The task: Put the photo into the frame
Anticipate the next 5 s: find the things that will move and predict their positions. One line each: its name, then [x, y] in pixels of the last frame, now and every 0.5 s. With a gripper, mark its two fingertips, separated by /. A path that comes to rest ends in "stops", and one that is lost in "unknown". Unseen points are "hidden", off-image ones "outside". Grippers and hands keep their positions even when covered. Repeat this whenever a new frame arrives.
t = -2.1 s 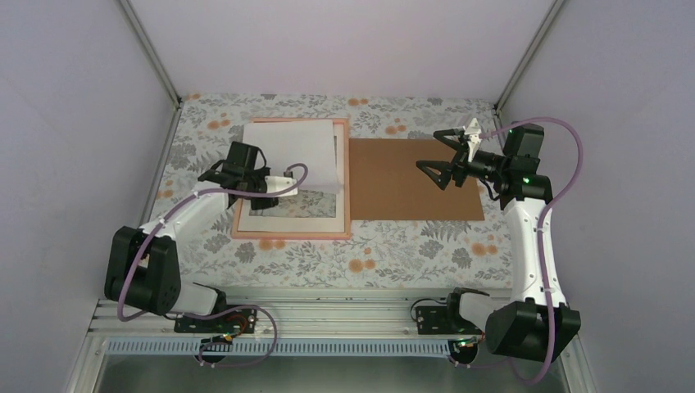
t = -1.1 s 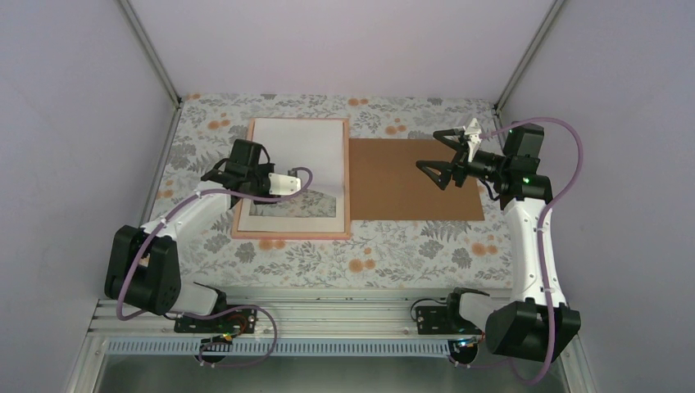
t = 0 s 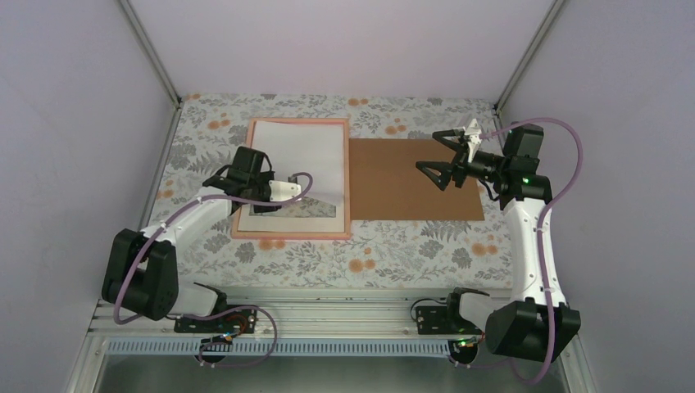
white photo sheet: [298, 161] [297, 164] [296, 170] [295, 175] [295, 175] [294, 175] [294, 175] [294, 175] [294, 175] [290, 175] [285, 175]
robot's left gripper: [284, 193]/[285, 193] [285, 190]/[286, 196] [282, 195]/[282, 224] [259, 193]/[262, 217] [256, 198]/[258, 220] [279, 178]/[283, 207] [299, 97]/[317, 132] [358, 131]/[373, 160] [374, 172]/[393, 192] [362, 177]/[386, 190] [343, 176]/[370, 187]
robot's right gripper: [417, 164]/[434, 136] [417, 164]/[433, 136] [417, 164]/[433, 137] [416, 165]/[433, 139] [416, 165]/[432, 139] [415, 168]/[432, 143] [421, 159]/[444, 139] [431, 165]/[453, 155] [463, 176]/[485, 181] [467, 181]/[488, 189] [467, 183]/[487, 191]

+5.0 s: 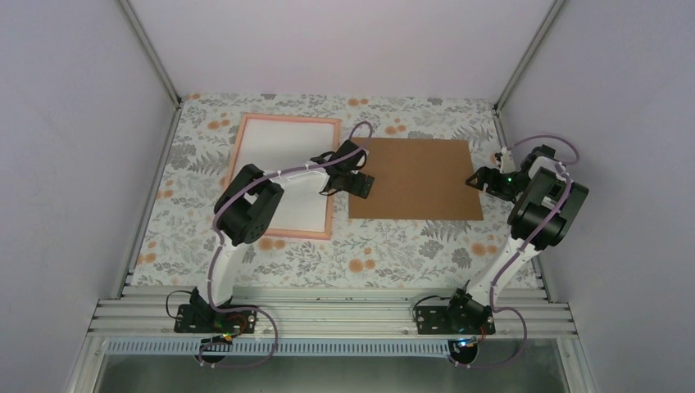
brown backing board: [413, 178] [415, 178] [415, 178] [403, 178] [388, 179] [382, 180] [380, 180] [380, 179] [385, 171] [393, 162] [393, 162]
robot's left gripper: [343, 176]/[369, 187] [351, 176]/[376, 185] [351, 179]/[376, 184] [345, 167]/[369, 171] [324, 174]/[348, 177] [317, 174]/[342, 175] [315, 176]/[339, 174] [320, 179]/[340, 175] [330, 153]/[341, 152] [352, 153]/[353, 153] [350, 148]/[350, 148]
robot's right gripper: [467, 183]/[487, 191] [464, 179]/[479, 189] [466, 180]/[478, 189] [459, 183]/[471, 190] [444, 185]/[453, 192] [440, 185]/[448, 194] [439, 186]/[447, 195] [439, 186]/[447, 195] [439, 186]/[447, 195] [440, 185]/[450, 194] [412, 174]/[437, 151]

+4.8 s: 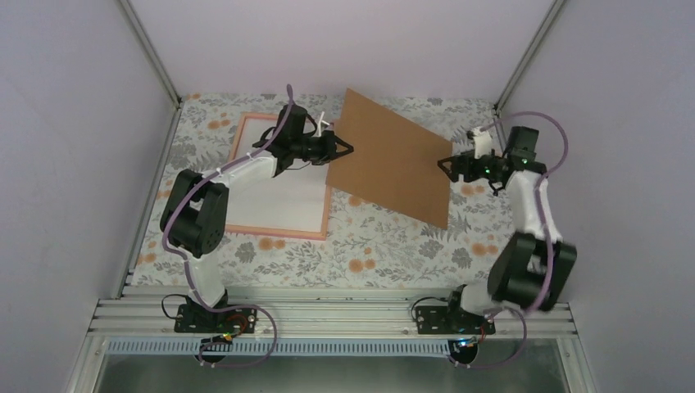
white photo sheet: [280, 174] [279, 174] [279, 174] [279, 174] [279, 174] [279, 174] [279, 174] [284, 174] [316, 179] [325, 180] [325, 180]
pink wooden picture frame: [280, 174] [279, 174] [279, 174] [279, 174] [279, 174] [279, 174] [279, 174] [284, 175] [316, 180] [325, 181] [325, 181]
brown backing board: [395, 162] [390, 162] [386, 158] [383, 154] [393, 130] [389, 118] [387, 133] [386, 150] [386, 161] [353, 172] [331, 173]
robot's left gripper: [352, 150]/[352, 149] [348, 147]/[348, 146] [344, 149]/[344, 149] [334, 150]/[341, 140] [257, 107]/[278, 98] [187, 141]/[214, 137] [201, 167]/[220, 165] [232, 169]/[247, 171] [266, 180]/[278, 185] [256, 174]/[271, 176] [254, 173]/[270, 175]
robot's right gripper: [438, 163]/[461, 156] [384, 206]/[402, 175] [379, 198]/[389, 177] [386, 172]/[387, 172] [402, 139]/[403, 138] [406, 122]/[407, 122] [414, 122]/[414, 122] [420, 132]/[421, 132] [424, 141]/[424, 141] [383, 147]/[383, 147] [363, 149]/[364, 149]

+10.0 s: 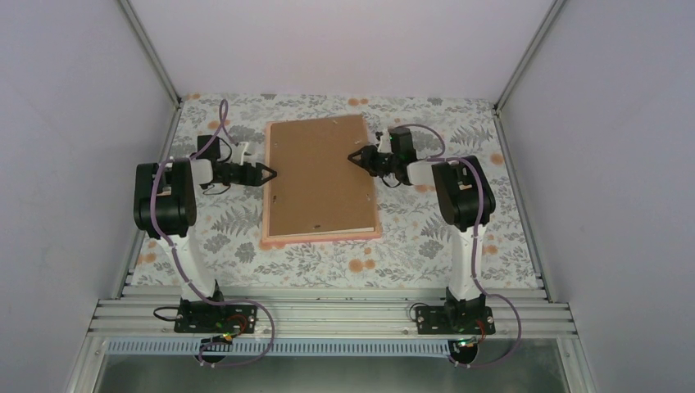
pink wooden picture frame: [319, 179] [319, 180] [319, 182] [320, 182] [321, 183] [346, 188] [358, 196] stops
brown backing board: [318, 176] [317, 175] [318, 177] [319, 180] [321, 183] [346, 188] [358, 196] stops
robot's left gripper: [261, 173]/[276, 174] [261, 173]/[276, 174] [261, 173]/[276, 174] [259, 172]/[275, 173] [259, 169]/[273, 171] [289, 169]/[299, 175] [304, 176]/[313, 183] [282, 160]/[302, 181] [290, 141]/[309, 169] [312, 181]/[322, 212] [308, 184]/[316, 215]
robot's right gripper: [349, 157]/[354, 162] [348, 152]/[350, 153] [349, 158]/[350, 159] [345, 159]/[366, 166] [370, 158]/[389, 163] [392, 180]/[403, 187] [405, 198]/[415, 204] [403, 178]/[415, 178] [370, 184]/[380, 178] [367, 196]/[377, 194] [367, 197]/[377, 194]

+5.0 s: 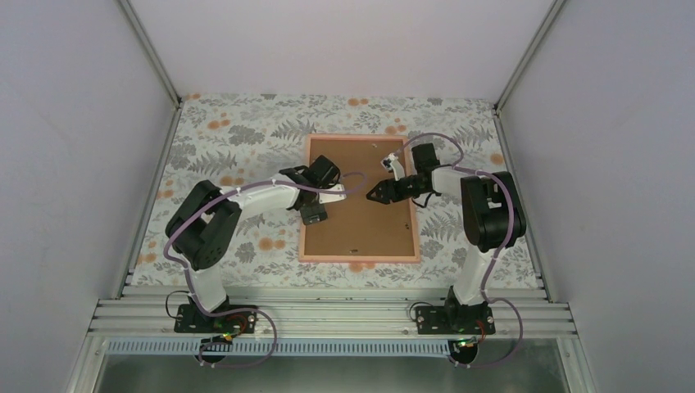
robot's left gripper: [307, 184]/[315, 214] [303, 184]/[309, 215] [304, 182]/[309, 213] [309, 211]/[307, 234] [308, 212]/[309, 227] [308, 217]/[309, 223] [309, 218]/[309, 221] [303, 215]/[304, 226] [308, 160]/[318, 178] [299, 146]/[315, 156] [302, 150]/[317, 160]
robot's right gripper: [367, 197]/[377, 194] [368, 197]/[377, 194] [367, 197]/[377, 194] [367, 197]/[376, 195] [368, 197]/[377, 194] [370, 196]/[377, 194] [370, 196]/[377, 194] [369, 202]/[377, 200] [370, 188]/[378, 186] [363, 173]/[372, 171] [358, 178]/[366, 176]

